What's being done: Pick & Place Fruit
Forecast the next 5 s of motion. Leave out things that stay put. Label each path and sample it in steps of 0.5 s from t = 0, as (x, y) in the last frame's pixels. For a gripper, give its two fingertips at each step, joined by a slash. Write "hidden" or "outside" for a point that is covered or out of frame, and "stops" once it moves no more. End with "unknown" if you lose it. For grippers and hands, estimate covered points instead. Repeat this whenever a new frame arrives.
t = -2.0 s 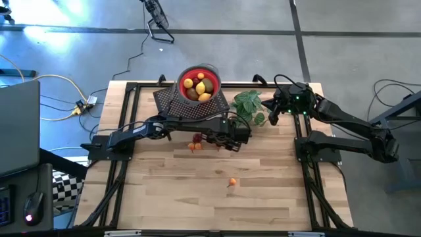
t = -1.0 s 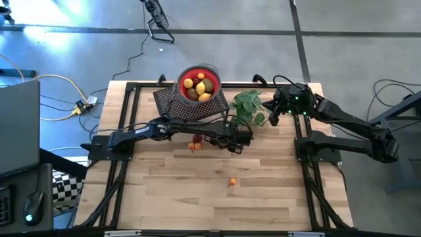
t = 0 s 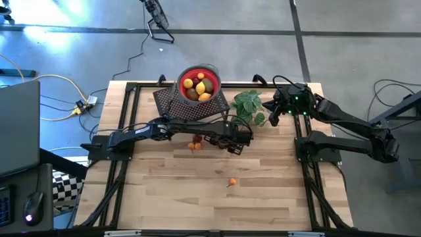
robot's left gripper: (218, 143)/(227, 147) (218, 142)/(227, 146) (218, 144)/(227, 148) (219, 144)/(228, 148) (219, 144)/(228, 149) (219, 145)/(228, 150) (222, 146)/(228, 149) (222, 146)/(227, 149) (218, 146)/(223, 149) (222, 134)/(227, 137) (223, 120)/(228, 123)

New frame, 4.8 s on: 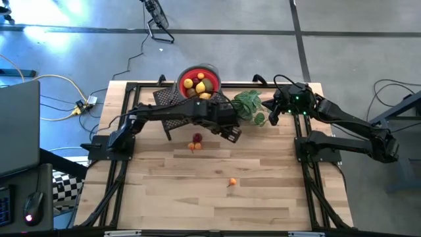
robot's left gripper: (222, 128)/(227, 131) (220, 103)/(225, 106) (210, 82)/(216, 83) (201, 74)/(207, 75) (202, 75)/(208, 77) (203, 75)/(208, 77) (203, 77)/(211, 80) (202, 75)/(211, 79) (205, 74)/(212, 78) (213, 91)/(216, 92) (216, 115)/(219, 117)

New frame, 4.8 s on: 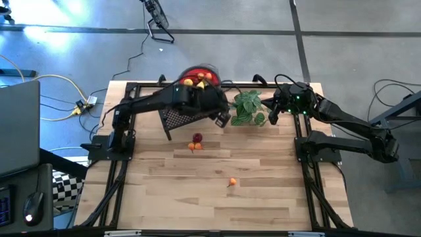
robot's left gripper: (215, 106)/(217, 108) (217, 127)/(220, 129) (216, 144)/(219, 145) (205, 153)/(208, 154) (195, 157)/(198, 158) (193, 158)/(195, 159) (195, 159)/(198, 160) (195, 155)/(197, 157) (200, 154)/(201, 154) (202, 149)/(206, 150) (199, 145)/(208, 148)

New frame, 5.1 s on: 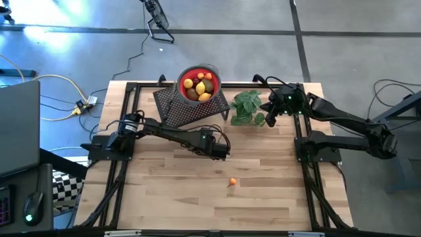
robot's left gripper: (198, 145)/(207, 148) (197, 148)/(206, 152) (194, 146)/(203, 150) (194, 144)/(202, 148) (199, 147)/(207, 151) (201, 144)/(209, 149) (202, 143)/(210, 147) (201, 145)/(209, 149) (201, 144)/(209, 149) (202, 148)/(210, 154) (199, 153)/(208, 158)

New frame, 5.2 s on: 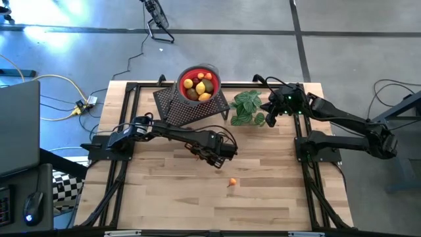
robot's left gripper: (199, 153)/(207, 159) (190, 151)/(195, 155) (192, 137)/(192, 138) (201, 155)/(201, 155) (197, 152)/(198, 153) (194, 144)/(203, 149) (195, 148)/(204, 154) (196, 151)/(205, 156) (195, 153)/(204, 159) (198, 154)/(207, 159) (199, 153)/(208, 159)

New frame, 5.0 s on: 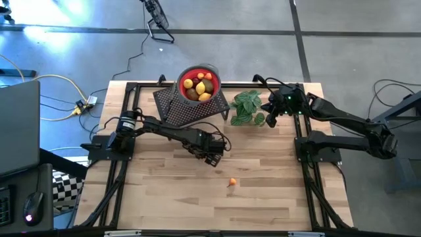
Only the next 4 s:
robot's left gripper: (199, 153)/(208, 159) (200, 153)/(208, 159) (200, 154)/(207, 158) (201, 154)/(206, 158) (203, 155)/(207, 158) (222, 138)/(226, 142) (233, 103)/(238, 107) (205, 84)/(210, 88) (198, 74)/(204, 77)

